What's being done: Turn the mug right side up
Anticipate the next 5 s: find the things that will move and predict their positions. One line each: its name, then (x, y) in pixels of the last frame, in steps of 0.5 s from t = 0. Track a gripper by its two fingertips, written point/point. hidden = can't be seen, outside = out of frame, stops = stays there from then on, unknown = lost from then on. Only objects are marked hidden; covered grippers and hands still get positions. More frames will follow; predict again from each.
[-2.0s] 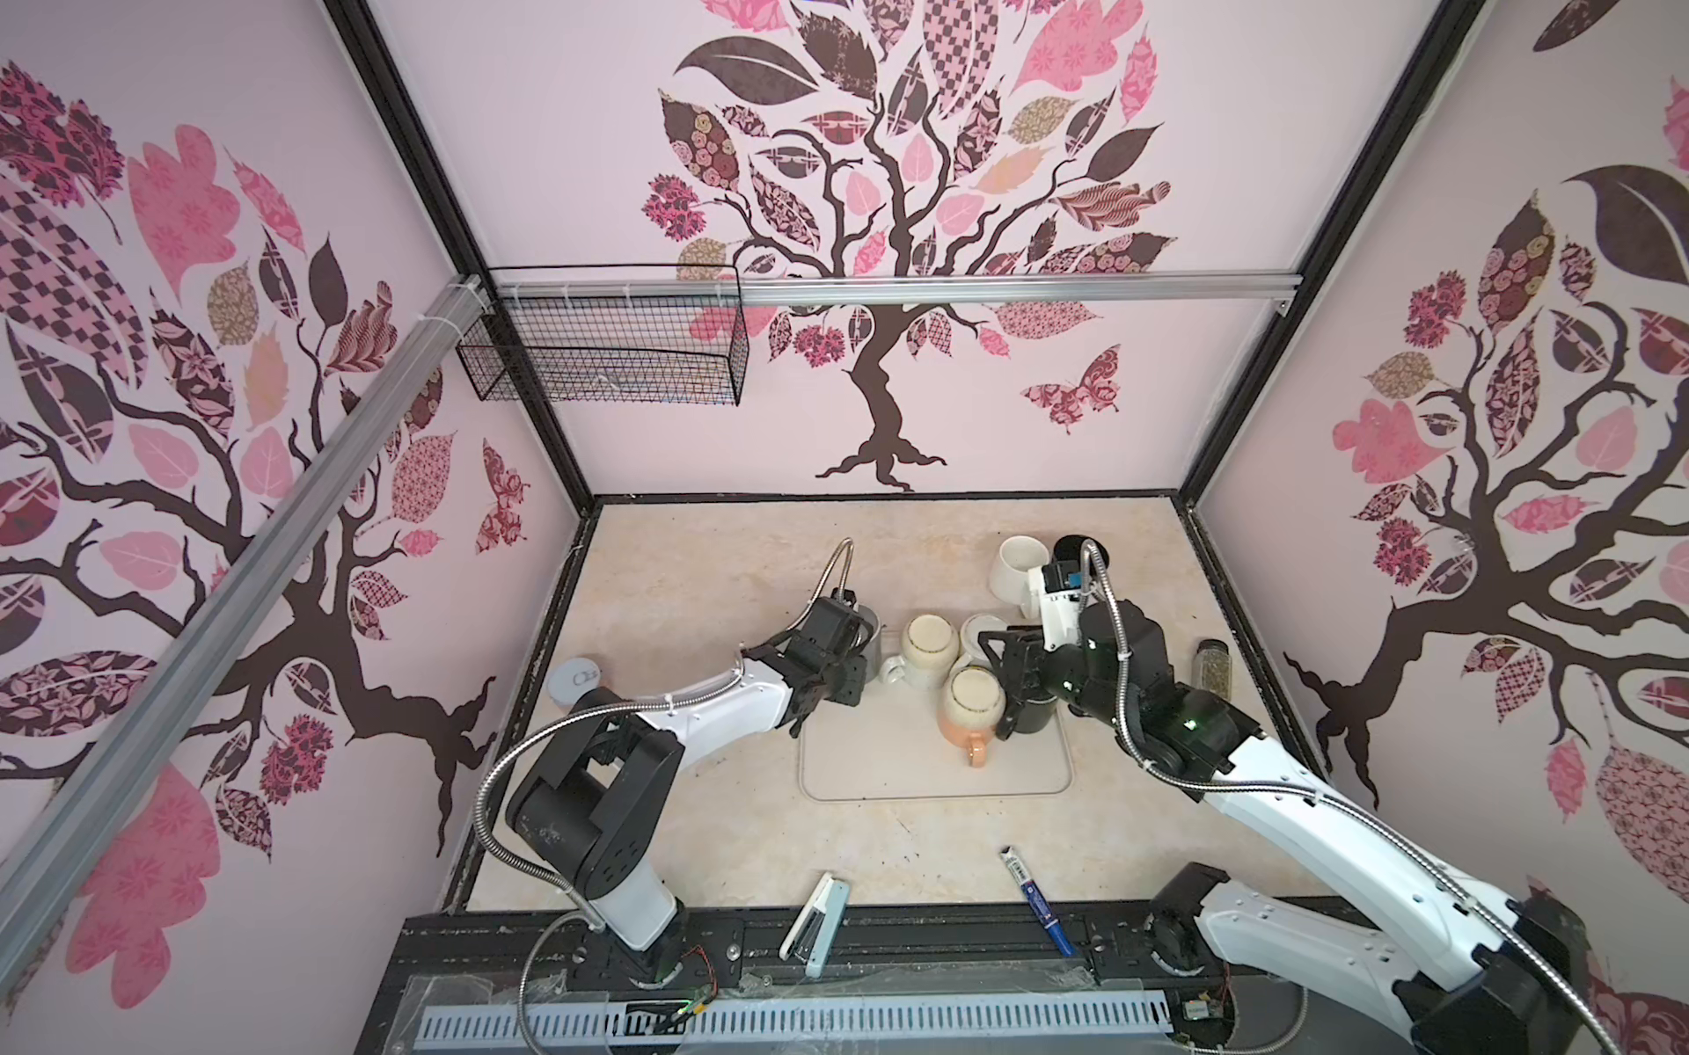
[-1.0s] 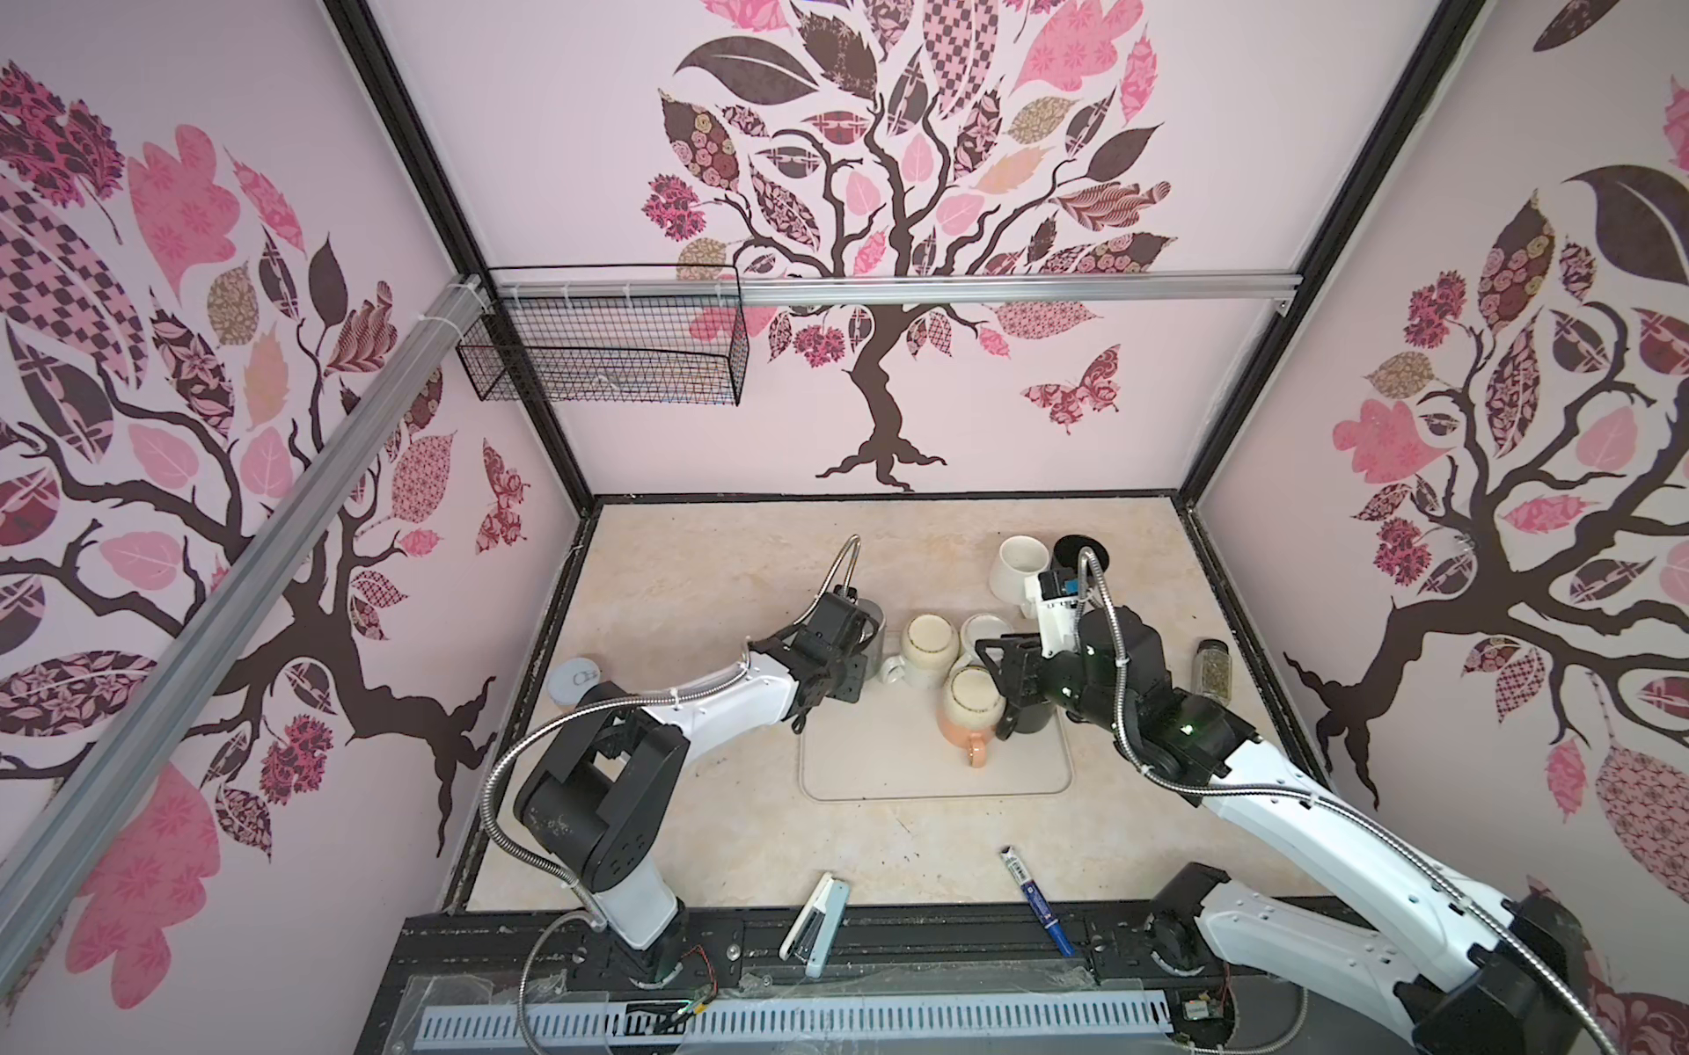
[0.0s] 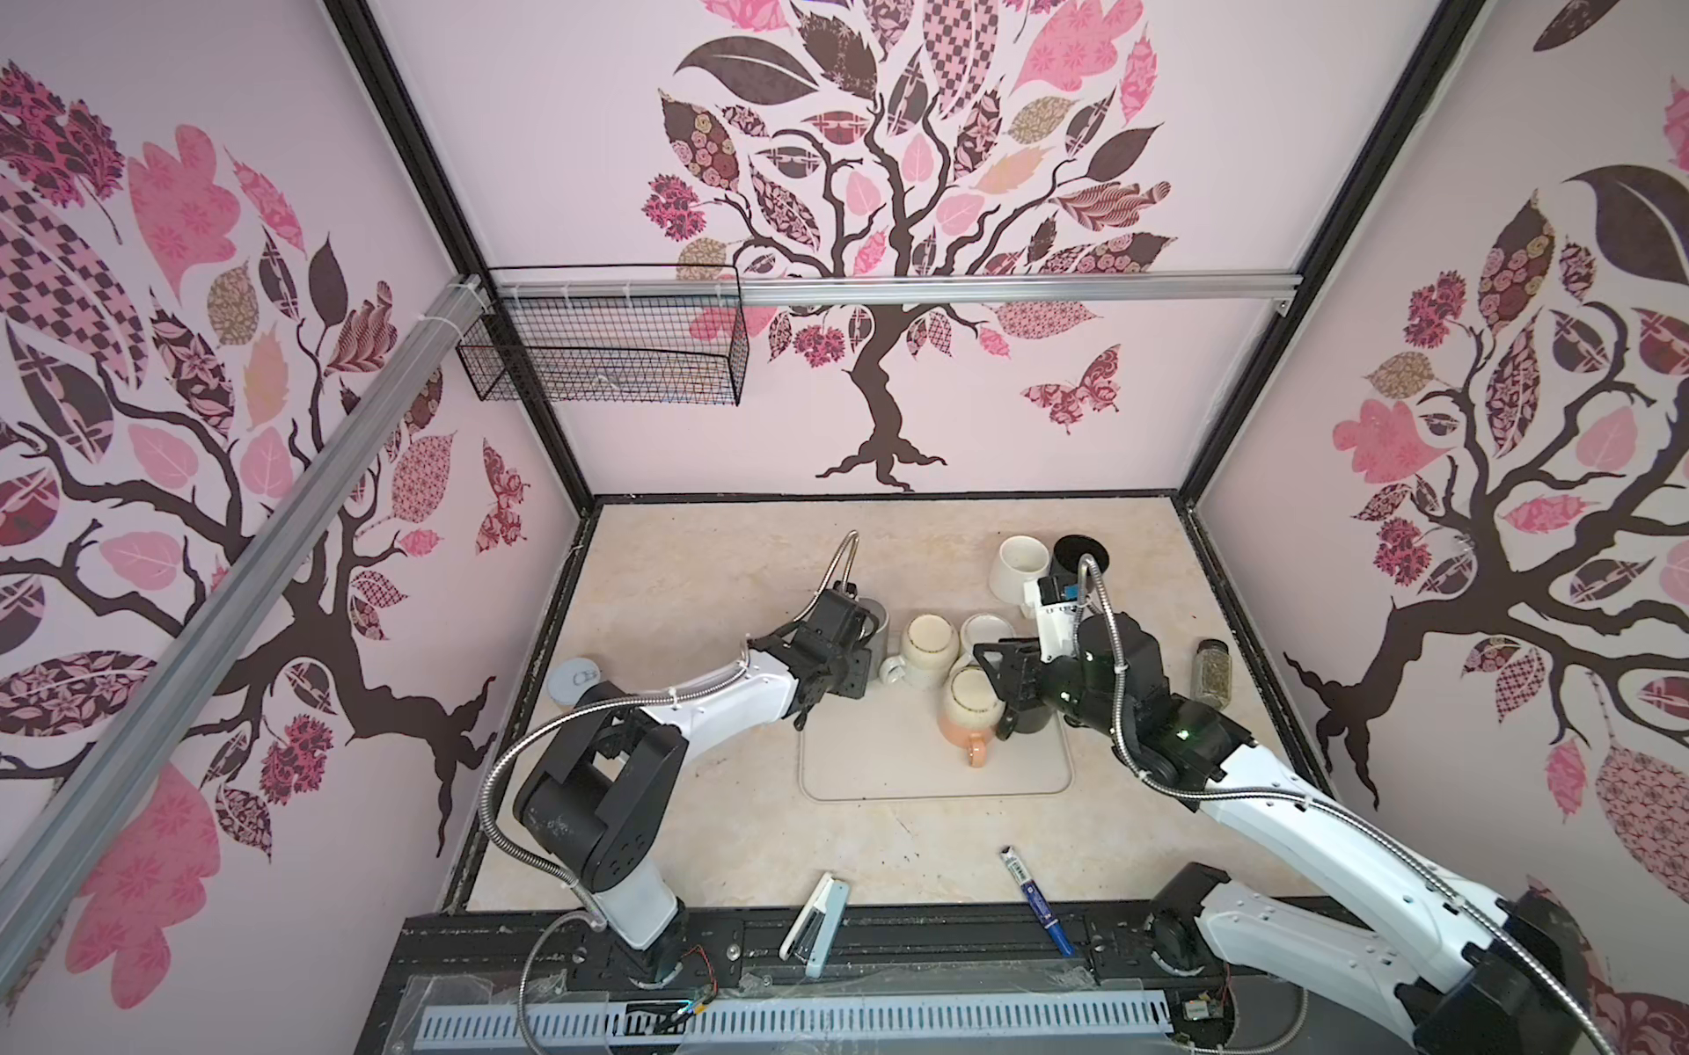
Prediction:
gray mug: (860, 633) (860, 633) (860, 633) (861, 633) (865, 631) (863, 625) (845, 583) (868, 583) (880, 569) (889, 554) (892, 546)
left gripper: (850, 659)/(863, 675) (850, 660)/(863, 673) (853, 662)/(863, 673) (856, 662)/(866, 673) (860, 662)/(870, 673) (858, 659)/(868, 667) (845, 617)/(855, 625) (858, 620)/(868, 628) (873, 607)/(881, 617) (884, 593)/(892, 604) (889, 593)/(895, 604)
right gripper: (974, 649)/(998, 733) (971, 651)/(998, 733) (971, 651)/(998, 733) (971, 651)/(998, 733) (969, 651)/(998, 733) (966, 654)/(998, 733) (945, 673)/(990, 725) (921, 662)/(966, 715) (909, 635)/(949, 687) (905, 615)/(932, 665) (900, 596)/(924, 649)

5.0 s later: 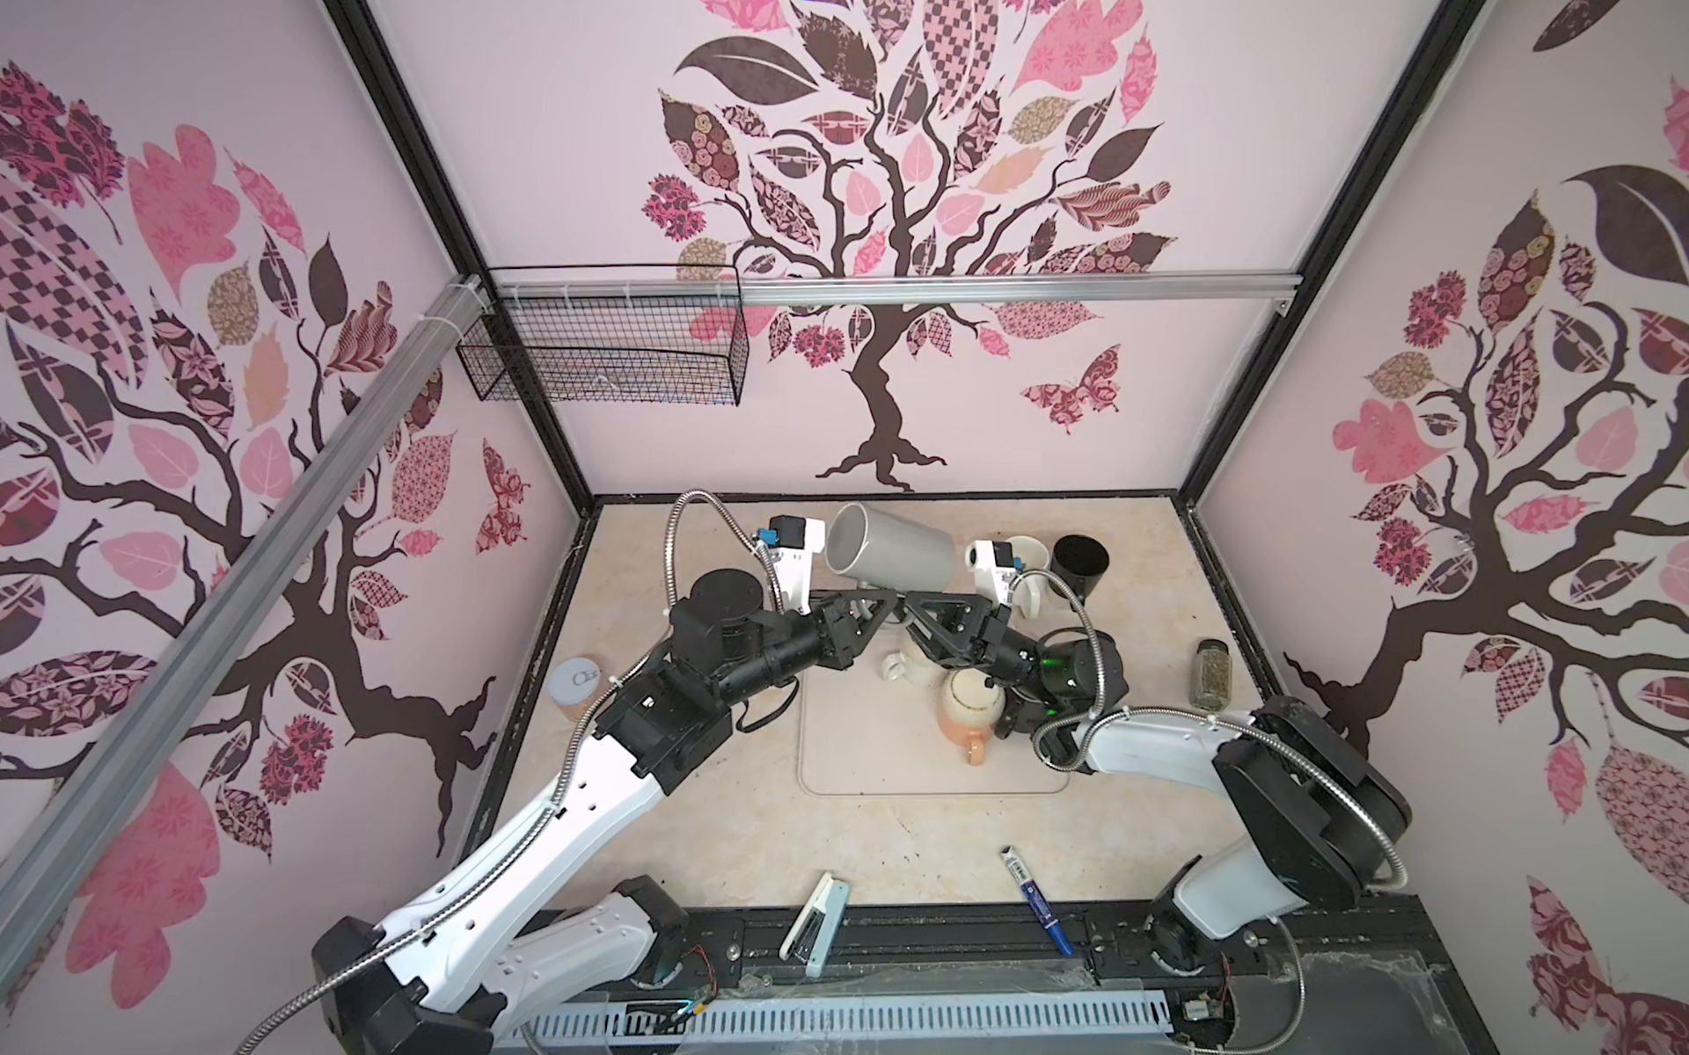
gray mug: (892, 546) (881, 543) (876, 543) (887, 541) (934, 491) (947, 513) (958, 541) (963, 549) (968, 562) stops
left gripper: (889, 593)/(895, 604) (884, 591)/(889, 601) (881, 591)/(887, 601) (768, 615)/(837, 612) (810, 637)/(844, 637) (815, 643)/(847, 643) stops
right gripper: (900, 596)/(924, 649) (892, 591)/(916, 636) (887, 591)/(900, 609) (895, 578)/(903, 588) (934, 523)/(942, 534) (942, 542)/(950, 552) (945, 567)/(955, 572) (950, 572)/(961, 578) (955, 586)/(966, 591) stops

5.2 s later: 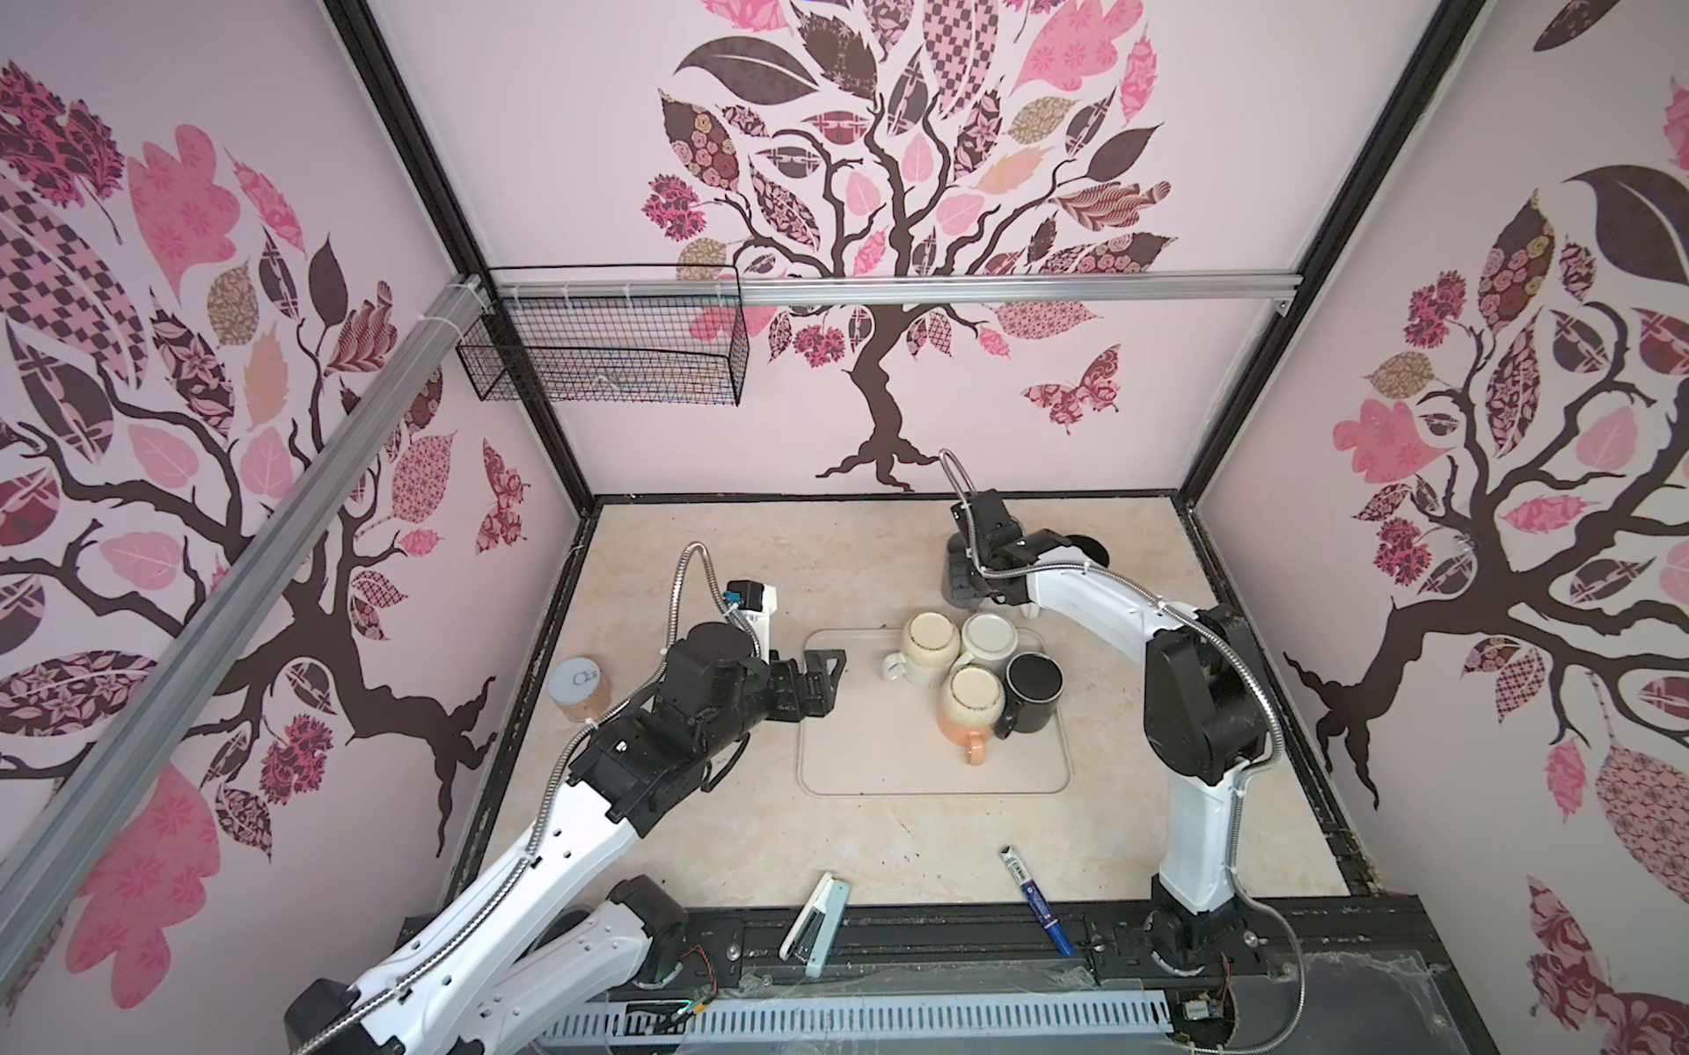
left gripper: (810, 651)/(847, 651) (816, 656)/(851, 656) (837, 654)/(866, 659) (893, 690)/(916, 704) (949, 726)/(966, 748) (982, 728)/(1000, 751) (993, 723)/(1014, 742) (968, 718)/(985, 732) stops
right gripper: (955, 586)/(974, 591) (959, 577)/(987, 593) (963, 628)/(974, 670) (997, 665)/(1006, 712) (1030, 702)/(1039, 754) stops

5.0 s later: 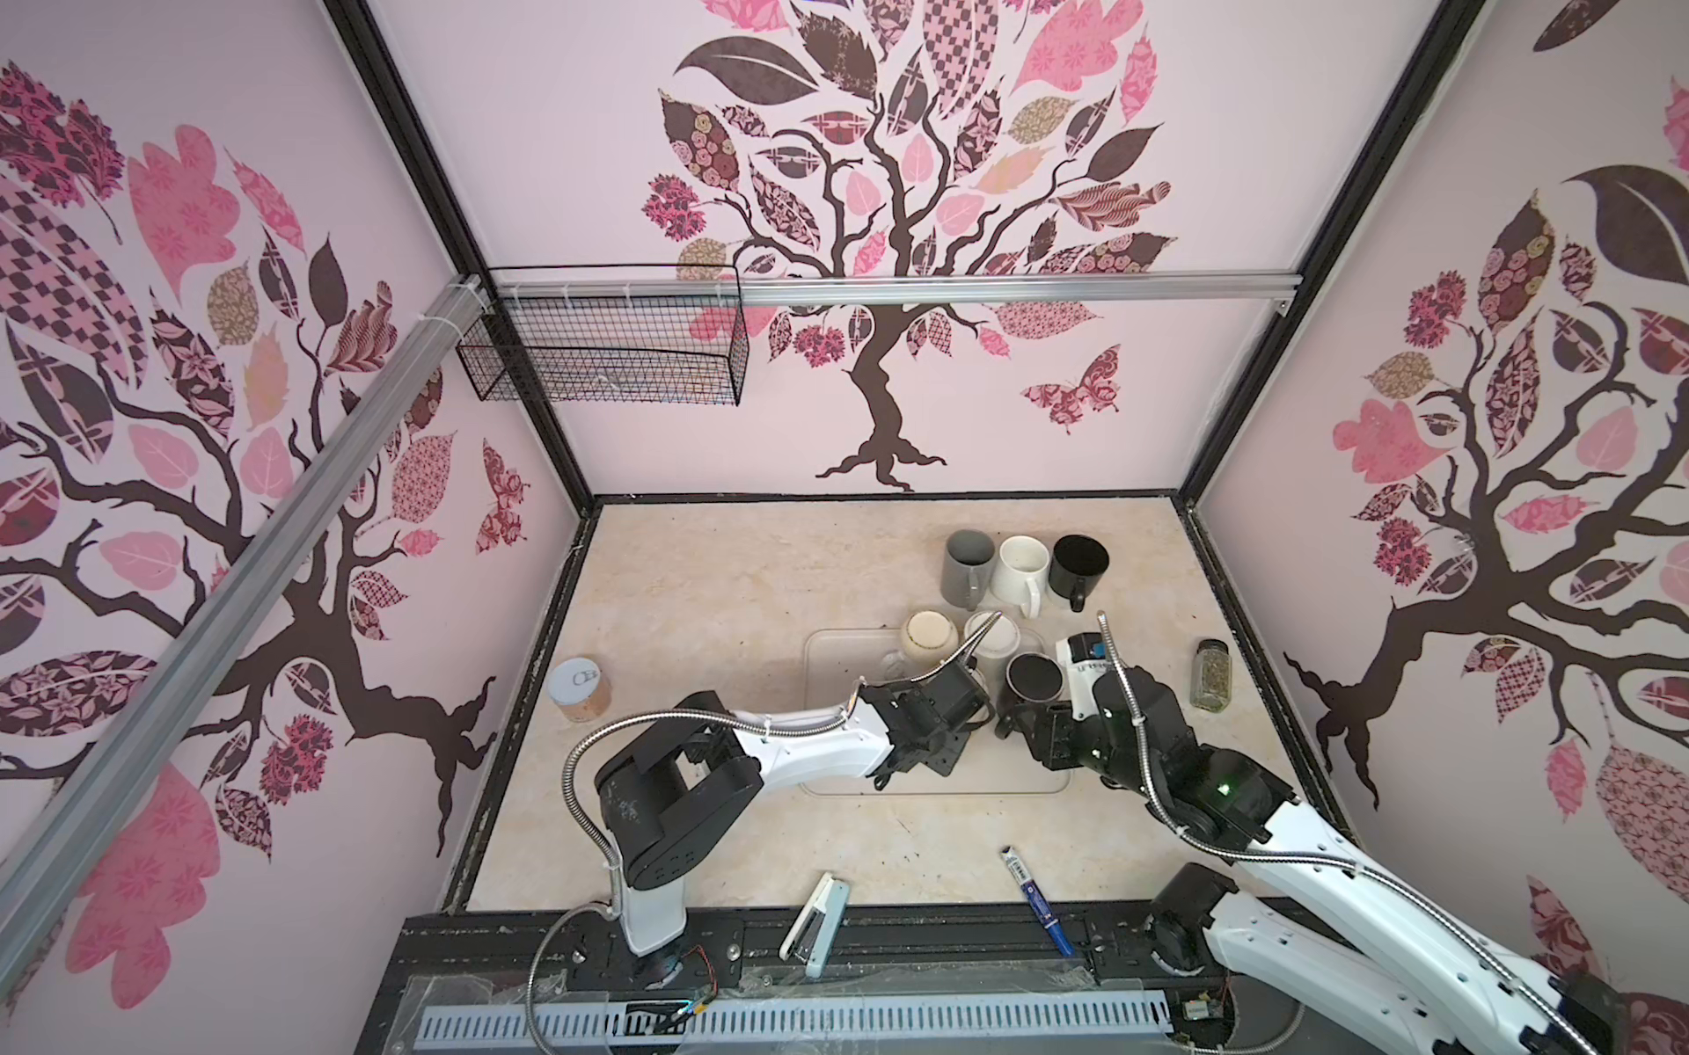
orange and cream mug: (958, 696) (958, 696) (954, 687) (951, 662) (953, 624) (955, 585) (961, 580) (967, 581) (961, 579) (943, 584) (942, 586)
left gripper: (963, 720)/(974, 728) (963, 720)/(974, 728) (961, 709)/(971, 717) (958, 688)/(967, 696) (957, 659)/(964, 669) (956, 631)/(961, 641) (961, 628)/(966, 639) (967, 630)/(972, 639) (963, 629)/(968, 637) (949, 631)/(954, 642) (946, 633)/(952, 642)
right gripper: (1027, 709)/(1037, 765) (1023, 711)/(1037, 766) (1015, 715)/(1035, 768) (1004, 710)/(1029, 761) (995, 692)/(1022, 746) (986, 674)/(1015, 731) (979, 657)/(1006, 715) (973, 643)/(999, 701) (966, 636)/(995, 692) (954, 639)/(989, 688) (953, 640)/(987, 687)

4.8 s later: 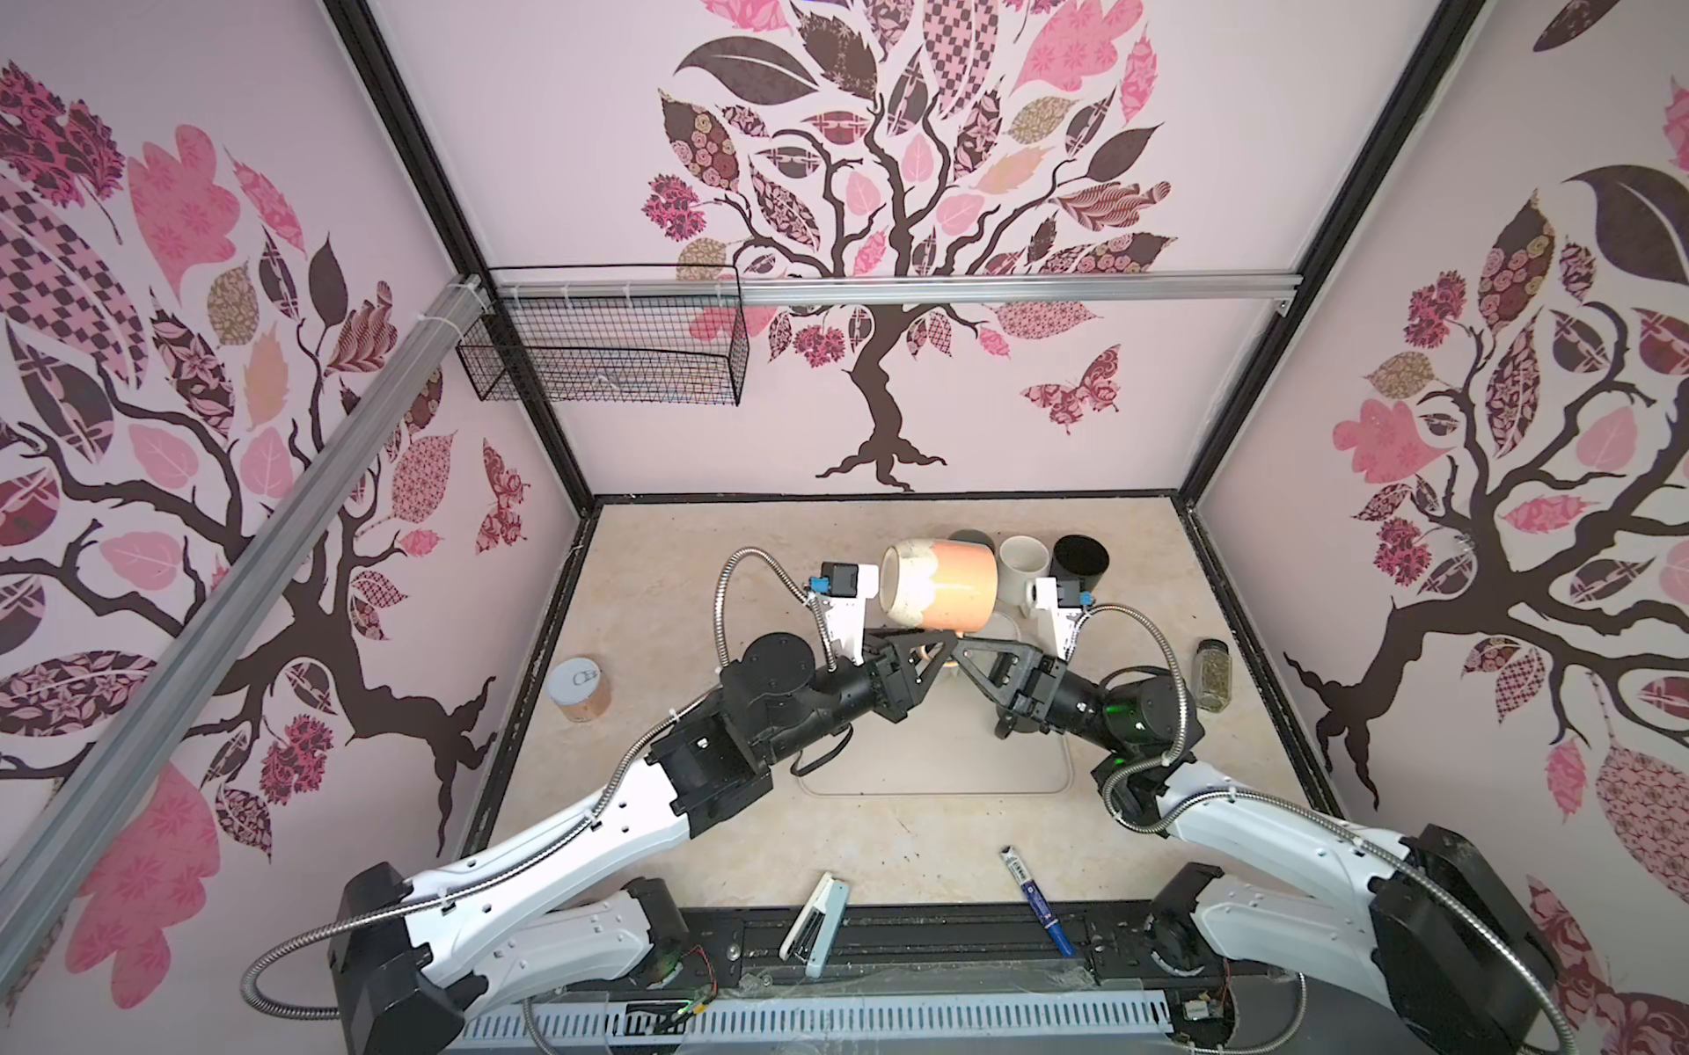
orange and cream mug: (940, 586) (945, 586) (950, 578) (953, 573) (932, 571) (918, 529) (914, 519) (909, 535) (910, 548) (915, 563) (916, 567)
left gripper: (947, 633)/(953, 644) (945, 633)/(950, 641) (948, 624)/(954, 634) (952, 620)/(957, 630) (927, 621)/(944, 626) (855, 632)/(882, 629) (820, 642)/(847, 639) stops
right gripper: (953, 641)/(987, 688) (953, 638)/(987, 686) (956, 629)/(985, 671) (958, 624)/(978, 654) (941, 618)/(953, 635) (921, 569)/(932, 582) (914, 552)/(922, 563) (898, 565)/(908, 573) (895, 574)/(905, 582) (901, 591)/(911, 597) (903, 596)/(915, 601)

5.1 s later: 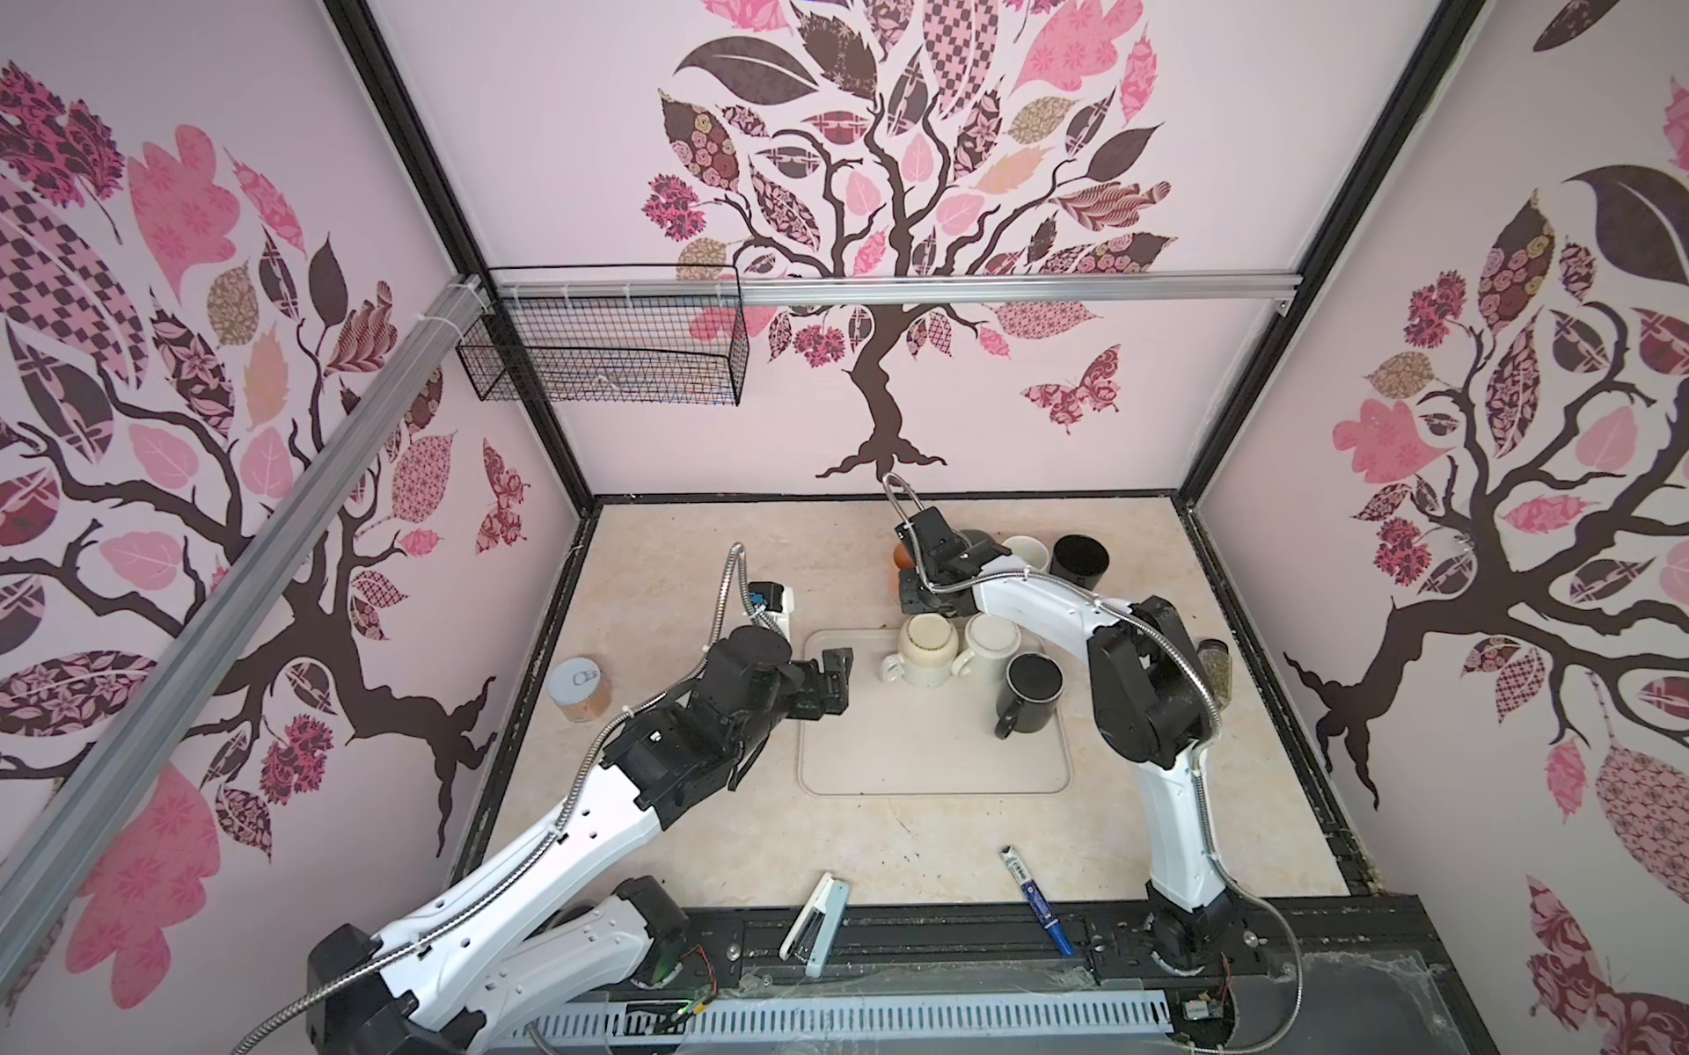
left gripper: (826, 651)/(852, 649) (830, 659)/(857, 659) (845, 672)/(870, 674) (872, 676)/(896, 687) (893, 672)/(916, 688) (900, 659)/(924, 675) stops
right gripper: (903, 596)/(916, 601) (909, 584)/(930, 597) (937, 589)/(954, 621) (968, 636)/(984, 685) (974, 650)/(996, 703) stops

